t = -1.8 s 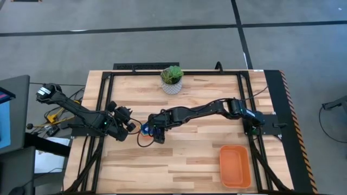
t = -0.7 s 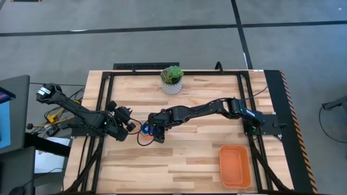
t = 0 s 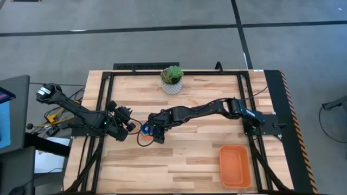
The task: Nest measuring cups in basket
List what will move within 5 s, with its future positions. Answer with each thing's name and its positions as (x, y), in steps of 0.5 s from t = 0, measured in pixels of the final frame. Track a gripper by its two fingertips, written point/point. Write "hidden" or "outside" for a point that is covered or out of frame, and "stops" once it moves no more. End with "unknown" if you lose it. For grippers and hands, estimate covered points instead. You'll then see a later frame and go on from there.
nested colorful measuring cups: (150, 131) (150, 131) (149, 131) (149, 131) (149, 130) (150, 129) (150, 129) (150, 129) (151, 129) (153, 135) (153, 141)
robot's right gripper: (154, 137)/(158, 124) (154, 136)/(158, 124) (155, 137)/(159, 126) (155, 136)/(159, 127) (157, 134)/(159, 127) (157, 133)/(159, 128) (160, 133)/(161, 128) (160, 132)/(161, 127) (161, 133)/(162, 127) (164, 139)/(164, 133) (161, 144)/(162, 139)

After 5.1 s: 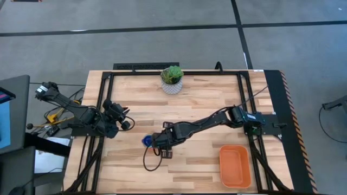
nested colorful measuring cups: (152, 142) (151, 139) (150, 136) (149, 133) (150, 133) stops
robot's left gripper: (129, 108)/(130, 110) (129, 108)/(130, 110) (129, 108)/(130, 109) (129, 108)/(130, 109) (129, 108)/(130, 109) (129, 108)/(130, 109) (130, 109)/(131, 110) (137, 109)/(138, 110) (139, 117)/(140, 119) (142, 122)/(143, 123) (132, 114)/(134, 115)
robot's right gripper: (162, 144)/(163, 138) (163, 144)/(164, 138) (162, 145)/(163, 139) (157, 138)/(158, 132) (160, 138)/(161, 129) (159, 135)/(161, 124) (169, 123)/(170, 113) (165, 128)/(165, 119) (165, 131)/(165, 123) (168, 131)/(167, 123) (165, 112)/(166, 105)

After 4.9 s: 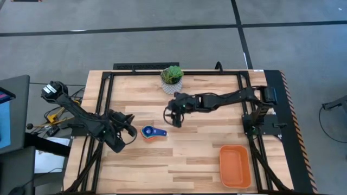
robot's left gripper: (135, 116)/(136, 117) (128, 109)/(129, 110) (134, 114)/(135, 115) (131, 116)/(131, 117) stops
robot's right gripper: (165, 116)/(165, 109) (163, 110)/(165, 103) (163, 118)/(165, 111) (157, 135)/(159, 126) (160, 138)/(162, 129) (155, 137)/(157, 128) (153, 137)/(154, 128) (154, 138)/(156, 127) (154, 137)/(155, 128) (153, 133)/(154, 127) (153, 133)/(155, 127)

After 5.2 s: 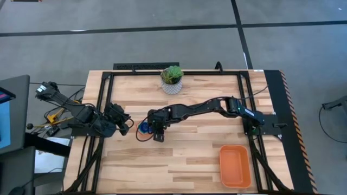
nested colorful measuring cups: (147, 128) (146, 127) (146, 123) (147, 122) (147, 122) (148, 122) (150, 120) (150, 118) stops
robot's left gripper: (130, 115)/(131, 116) (130, 115)/(131, 117) (130, 116)/(131, 117) (130, 116)/(131, 118) (130, 117)/(131, 118) (130, 117)/(131, 118) (130, 119)/(131, 120) (130, 119)/(131, 120) (132, 119)/(133, 120) (136, 125)/(138, 126) (139, 125)/(140, 125)
robot's right gripper: (153, 133)/(154, 128) (153, 133)/(154, 128) (151, 130)/(152, 128) (152, 129)/(152, 128) (152, 127)/(152, 126) (152, 127)/(153, 126) (156, 124)/(156, 123) (155, 122)/(155, 121) (155, 117)/(157, 114) (157, 118)/(159, 113) (157, 106)/(159, 103)

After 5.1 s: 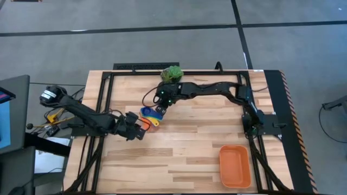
robot's left gripper: (140, 126)/(141, 126) (145, 124)/(145, 124) (147, 122)/(147, 122) (147, 123)/(147, 123) (147, 123)/(147, 123) (147, 123)/(147, 123) (148, 123)/(148, 123) (148, 126)/(148, 126) (139, 124)/(142, 125) (140, 121)/(144, 122) (144, 125)/(148, 126)
robot's right gripper: (158, 107)/(160, 104) (159, 110)/(160, 109) (157, 117)/(158, 116) (158, 106)/(159, 105) (159, 108)/(160, 107) (157, 119)/(158, 117) (155, 123)/(155, 121) (156, 122)/(157, 121) (160, 119)/(161, 118) (167, 109)/(168, 108) (170, 111)/(170, 110)

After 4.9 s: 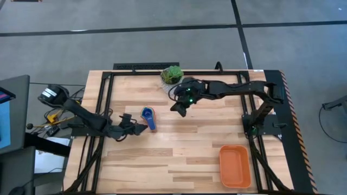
nested colorful measuring cups: (149, 118) (149, 117) (149, 117) (150, 115) (150, 113) (150, 111) (154, 112) (166, 118) (187, 129) (206, 146) (223, 153)
robot's left gripper: (144, 124)/(147, 126) (149, 126)/(153, 127) (151, 122)/(156, 123) (153, 119)/(157, 119) (155, 116)/(158, 116) (155, 114)/(157, 114) (156, 116)/(158, 115) (167, 125)/(167, 125) (180, 136)/(180, 137) (199, 152)/(198, 152) (216, 159)/(215, 159)
robot's right gripper: (170, 110)/(170, 109) (170, 113)/(170, 112) (171, 116)/(171, 115) (171, 117)/(171, 116) (172, 118)/(172, 117) (172, 119)/(172, 118) (173, 117)/(173, 115) (185, 110)/(185, 109) (194, 123)/(195, 122) (210, 122)/(210, 120) (216, 119)/(216, 118)

